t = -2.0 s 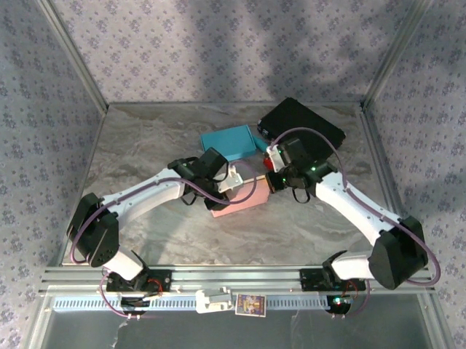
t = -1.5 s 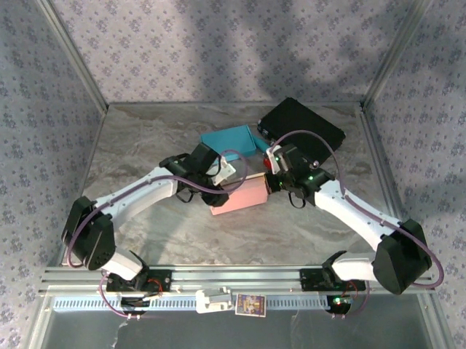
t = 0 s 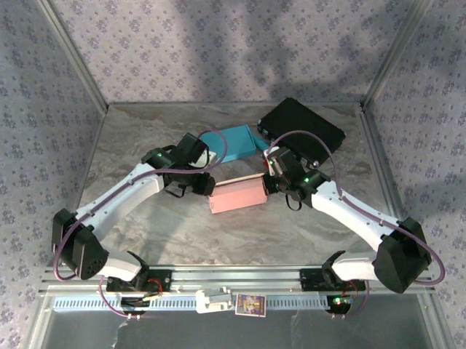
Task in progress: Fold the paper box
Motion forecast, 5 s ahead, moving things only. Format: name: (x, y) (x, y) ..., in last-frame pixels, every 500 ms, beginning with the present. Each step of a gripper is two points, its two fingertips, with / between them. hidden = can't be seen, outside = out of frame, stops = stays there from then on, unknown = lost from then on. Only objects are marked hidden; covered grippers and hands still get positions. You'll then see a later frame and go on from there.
pink paper box: (237, 193) (237, 193) (239, 193) (240, 193) (241, 194) (241, 195) (242, 196) (243, 196) (243, 196) (245, 194) (247, 193)
robot's left gripper: (203, 186)/(210, 189) (206, 189)/(208, 189) (209, 188)/(210, 188) (210, 190)/(210, 190) (212, 193)/(212, 193) (214, 194)/(214, 194) stops
robot's right gripper: (268, 178)/(268, 178) (268, 178)/(268, 178) (269, 178)/(270, 178) (268, 178)/(269, 178) (269, 177)/(270, 177) (271, 179)/(272, 179) (272, 179)/(272, 179) (272, 179)/(272, 179) (270, 184)/(276, 184) (274, 183)/(282, 184) (273, 181)/(281, 179)

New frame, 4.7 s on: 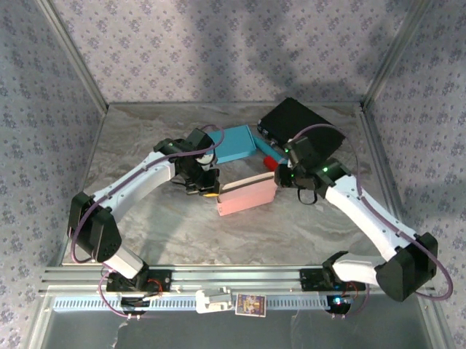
robot's left gripper: (216, 194)/(216, 194) (216, 194)/(217, 194) (216, 194)/(216, 194) (216, 193)/(217, 193) (214, 193)/(217, 192) (214, 175)/(225, 179) (236, 182)/(241, 197) (239, 190)/(241, 199) (239, 190)/(241, 197) (239, 189)/(242, 197) (238, 184)/(242, 193)
robot's right gripper: (279, 176)/(287, 177) (271, 175)/(279, 173) (273, 174)/(276, 173) (274, 175)/(274, 174) (275, 179)/(275, 179) stops

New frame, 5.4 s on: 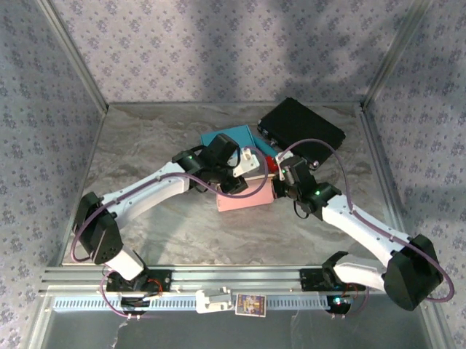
robot's left gripper: (239, 174)/(245, 185) (245, 179)/(247, 184) (246, 185)/(246, 186) (247, 187)/(247, 187) (247, 186)/(247, 187) (247, 186)/(247, 186) (247, 186)/(247, 186) (247, 185)/(247, 187) (245, 181)/(248, 191) (242, 184)/(246, 194) (238, 179)/(244, 192)
robot's right gripper: (277, 179)/(277, 178) (276, 178)/(276, 178) (275, 178)/(276, 178) (276, 180)/(277, 179) (277, 183)/(286, 184) (279, 174)/(290, 187) (268, 173)/(276, 189) (266, 176)/(272, 190) (266, 177)/(271, 189) (264, 177)/(270, 188) (263, 176)/(268, 186)

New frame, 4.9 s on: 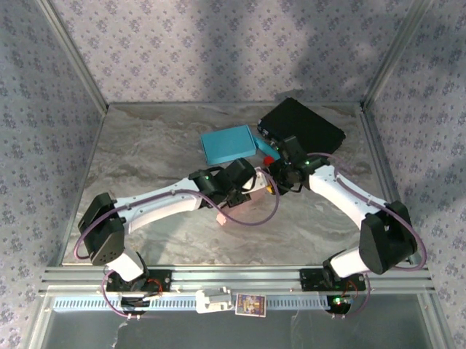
pink paper box: (242, 200) (240, 193) (238, 191) (239, 192) (240, 193) (245, 195) stops
robot's left gripper: (239, 179)/(244, 193) (235, 180)/(243, 197) (230, 184)/(240, 203) (225, 189)/(230, 200) (229, 194)/(233, 203) (236, 191)/(239, 201) (236, 189)/(240, 201) (224, 177)/(233, 188) (211, 189)/(219, 194) stops

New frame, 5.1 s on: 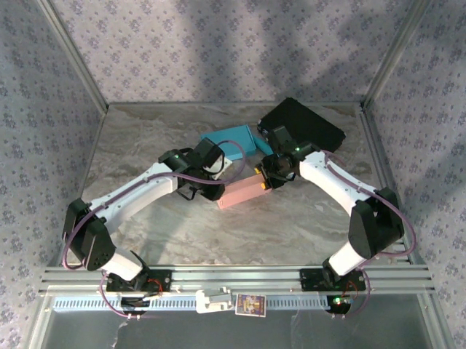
pink paper box: (244, 191) (244, 190) (244, 189) (244, 187) (244, 186) (244, 186) (244, 185) (244, 184) (246, 182) stops
robot's left gripper: (215, 191)/(219, 194) (216, 191)/(217, 191) (217, 188)/(218, 188) (218, 185)/(218, 185) (218, 184)/(218, 184) (218, 184)/(218, 184) (217, 183)/(218, 183) (217, 182)/(217, 182) (218, 180)/(219, 180) stops
robot's right gripper: (258, 175)/(262, 184) (258, 175)/(262, 184) (259, 175)/(262, 184) (259, 174)/(261, 183) (259, 174)/(261, 183) (258, 174)/(261, 182) (258, 172)/(260, 181) (256, 171)/(261, 183) (262, 158)/(270, 176) (275, 160)/(282, 178) (272, 164)/(277, 176)

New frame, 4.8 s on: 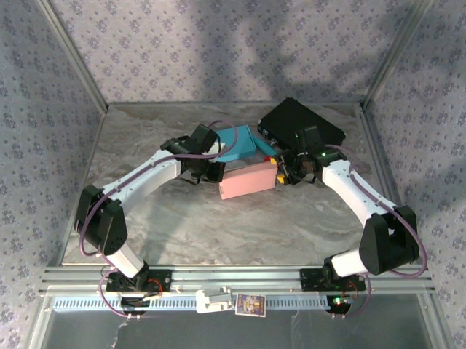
pink paper box: (248, 180) (248, 180) (247, 180) (247, 180) (247, 180) (247, 181) (249, 185) (251, 189) stops
robot's left gripper: (220, 179)/(220, 179) (220, 180)/(220, 180) (220, 180)/(221, 180) (218, 180)/(222, 181) (213, 172)/(221, 170) (216, 181)/(223, 178) (218, 181)/(223, 180) (218, 184)/(224, 182) (212, 212)/(218, 211) (185, 178)/(208, 172) (134, 181)/(161, 176)
robot's right gripper: (273, 163)/(278, 176) (272, 165)/(276, 175) (265, 159)/(271, 173) (263, 163)/(267, 172) (263, 165)/(267, 174) (263, 166)/(267, 175) (265, 169)/(269, 177) (266, 173)/(272, 182) (275, 206)/(282, 215) (306, 161)/(327, 180) (326, 187)/(353, 195)

